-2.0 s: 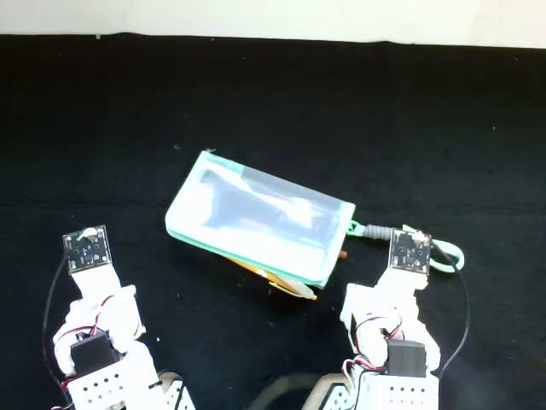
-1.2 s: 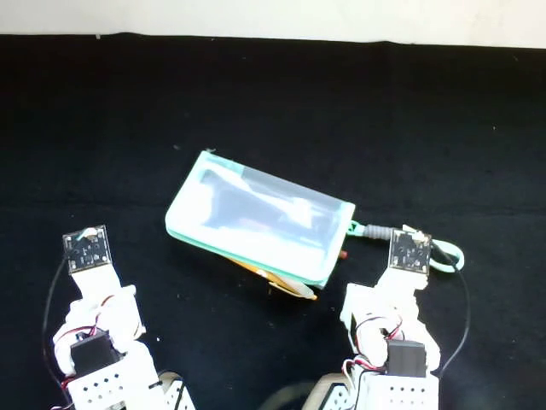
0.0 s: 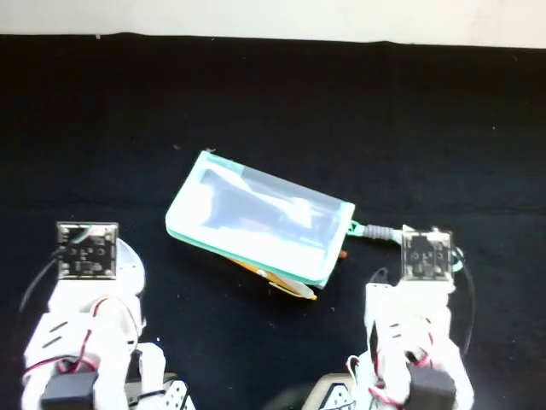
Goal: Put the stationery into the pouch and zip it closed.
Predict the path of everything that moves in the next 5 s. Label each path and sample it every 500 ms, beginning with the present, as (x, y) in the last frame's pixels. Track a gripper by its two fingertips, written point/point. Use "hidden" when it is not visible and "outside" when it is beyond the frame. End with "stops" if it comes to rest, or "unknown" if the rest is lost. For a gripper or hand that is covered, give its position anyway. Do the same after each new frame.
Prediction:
translucent mint zipper pouch: (260, 220) (260, 220) (260, 220) (260, 220) (260, 220) (260, 220) (263, 218) (266, 216) (274, 204) (282, 190) (291, 175)
green and white glue stick: hidden hidden hidden (292, 250) (292, 250) (292, 250) (292, 250) (292, 250) (295, 251) (300, 252) (305, 254)
left gripper: (125, 248)/(114, 248) (124, 181)/(113, 178) (154, 202)/(133, 189) (165, 220)/(136, 199) (169, 227)/(136, 203) (170, 228)/(136, 203) (177, 229)/(146, 204) (190, 230)/(163, 205) (193, 206)/(161, 182) (194, 176)/(155, 153) (195, 145)/(149, 124)
right gripper: (383, 271)/(394, 273) (420, 220)/(431, 220) (431, 219)/(449, 219) (437, 244)/(459, 244) (441, 256)/(459, 257) (449, 261)/(460, 262) (452, 223)/(461, 224) (452, 155)/(462, 157) (401, 101)/(412, 102) (338, 51)/(349, 51) (275, 0)/(287, 0)

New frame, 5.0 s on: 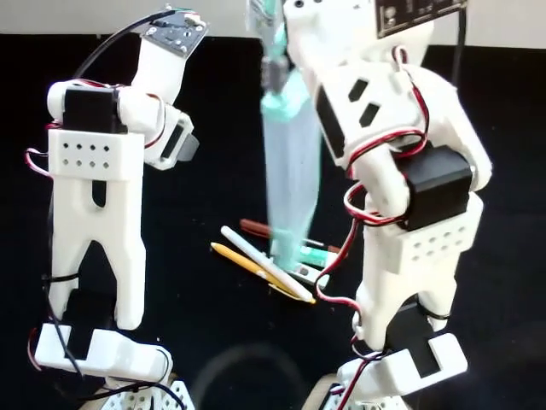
translucent mint zipper pouch: (291, 175) (280, 178) (275, 176) (281, 167) (270, 189) (235, 186) (209, 201) (207, 187) (209, 186) (212, 184) (213, 184)
left gripper: (195, 145)/(149, 124) (170, 148)/(117, 135) (164, 158)/(108, 148) (186, 177)/(132, 164) (174, 172)/(120, 162) (152, 163)/(97, 159) (140, 156)/(84, 152) (131, 142)/(71, 138) (152, 111)/(99, 101) (164, 101)/(114, 87) (175, 106)/(127, 89)
right gripper: (275, 0)/(287, 0) (270, 0)/(282, 0) (283, 0)/(296, 0) (322, 0)/(337, 0) (291, 0)/(305, 0) (223, 0)/(235, 0) (194, 0)/(207, 0) (193, 0)/(206, 0) (203, 0)/(216, 0) stops

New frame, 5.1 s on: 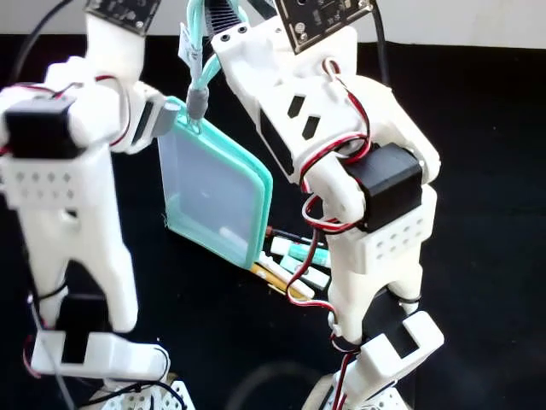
translucent mint zipper pouch: (213, 184) (206, 181) (188, 176) (154, 160) (157, 158) (155, 160) (155, 159) (155, 158) (155, 160) (154, 161) (148, 166)
left gripper: (177, 108)/(130, 90) (164, 108)/(132, 92) (138, 109)/(130, 104) (78, 113)/(69, 110) (81, 112)/(73, 109) (84, 113)/(75, 110) (82, 113)/(73, 110) (82, 113)/(73, 110) (82, 113)/(73, 110) (80, 115)/(71, 113) (73, 122)/(64, 120)
right gripper: (207, 0)/(220, 0) (207, 0)/(220, 0) (212, 19)/(232, 0) (319, 56)/(339, 38) (346, 55)/(369, 38) (299, 15)/(392, 36) (281, 94)/(340, 93) (255, 211)/(296, 197) (273, 261)/(303, 238) (282, 262)/(311, 236) (286, 262)/(312, 238)

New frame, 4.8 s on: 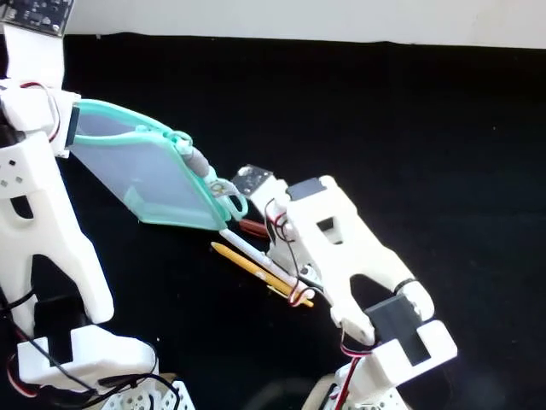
translucent mint zipper pouch: (148, 166) (148, 166) (148, 166) (148, 166) (148, 167) (148, 167) (152, 167) (163, 167) (171, 167) stops
green and white glue stick: hidden (299, 252) (299, 249) (299, 249) (298, 249) (297, 249) hidden hidden (138, 65) (141, 104) (147, 163)
eraser in pale mint sleeve: (303, 272) (293, 262) (293, 262) (293, 264) (292, 266) (291, 268) (291, 268) (291, 268) hidden hidden hidden
brown and black marker: (293, 238) (295, 231) (295, 231) (295, 230) (295, 230) (295, 230) (298, 222) hidden hidden hidden hidden
left gripper: (73, 122)/(64, 120) (73, 122)/(64, 120) (73, 122)/(64, 120) (73, 123)/(64, 121) (73, 124)/(64, 122) (73, 126)/(64, 123) (78, 125)/(69, 123) (99, 125)/(90, 122) (111, 125)/(102, 121) stops
right gripper: (285, 266)/(312, 239) (288, 257)/(311, 236) (293, 255)/(314, 232) (293, 255)/(311, 235) (293, 256)/(308, 239) (293, 257)/(305, 242) (286, 183)/(303, 171) (193, 107)/(219, 95) (125, 75)/(155, 63) (131, 97)/(158, 90) (140, 96)/(185, 88)

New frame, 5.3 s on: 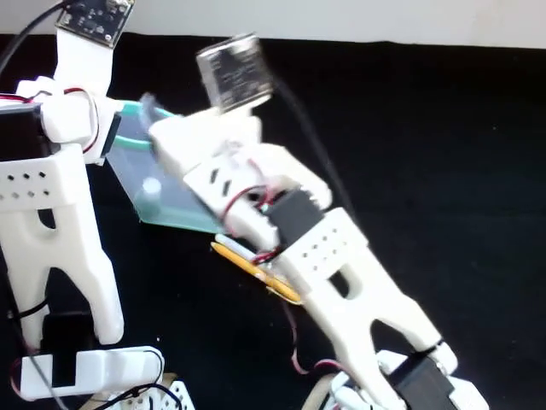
translucent mint zipper pouch: (171, 167) (171, 167) (166, 167) (160, 167) (160, 167) (160, 167) (160, 167) (161, 167) (161, 167) stops
green and white glue stick: (150, 198) (169, 208) (179, 214) stops
eraser in pale mint sleeve: hidden hidden (291, 268) (291, 268) (291, 268) hidden hidden (224, 78) (145, 78) (126, 97) (136, 129)
left gripper: (112, 125)/(103, 121) (112, 125)/(103, 121) (102, 124)/(93, 121) (87, 124)/(78, 120) (87, 124)/(78, 120) (87, 124)/(78, 120) (87, 124)/(78, 120) (89, 123)/(81, 119) (90, 122)/(82, 119) (93, 123)/(85, 119) (99, 123)/(90, 119)
right gripper: (146, 96)/(201, 87) (253, 152)/(302, 139) (306, 220)/(345, 203) (286, 274)/(314, 253) (283, 276)/(304, 258) (292, 254)/(307, 242) (291, 162)/(313, 156) (207, 81)/(238, 75) (128, 82)/(159, 74) (112, 102)/(137, 94) (149, 91)/(183, 85)

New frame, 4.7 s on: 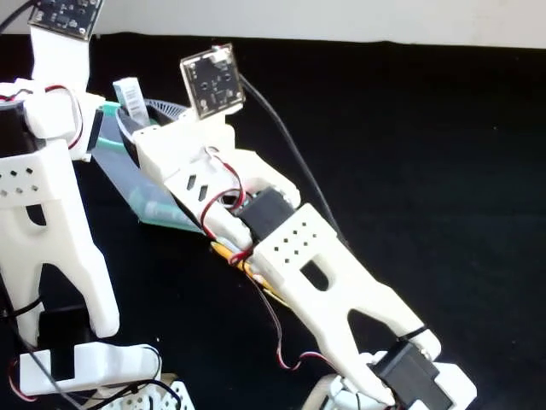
eraser in pale mint sleeve: (132, 103) (138, 147) (144, 190) (145, 199) stops
brown and black marker: (298, 222) (298, 222) (298, 222) (298, 222) (298, 222) (298, 222) (326, 162) (246, 72) (175, 27) (132, 47) (128, 58)
left gripper: (96, 123)/(87, 120) (101, 122)/(92, 119) (106, 121)/(97, 118) (107, 121)/(98, 118) (107, 121)/(98, 118) (107, 121)/(98, 118) (107, 121)/(98, 118) (107, 121)/(98, 118) (107, 121)/(98, 118) (117, 120)/(108, 117) (119, 120)/(111, 117)
right gripper: (119, 108)/(144, 101) (169, 79)/(209, 74) (219, 50)/(274, 48) (317, 82)/(372, 77) (302, 227)/(329, 206) (302, 232)/(311, 222) (326, 173)/(336, 167) (241, 81)/(256, 75) (167, 37)/(184, 31) (123, 53)/(140, 49) (119, 67)/(136, 61)

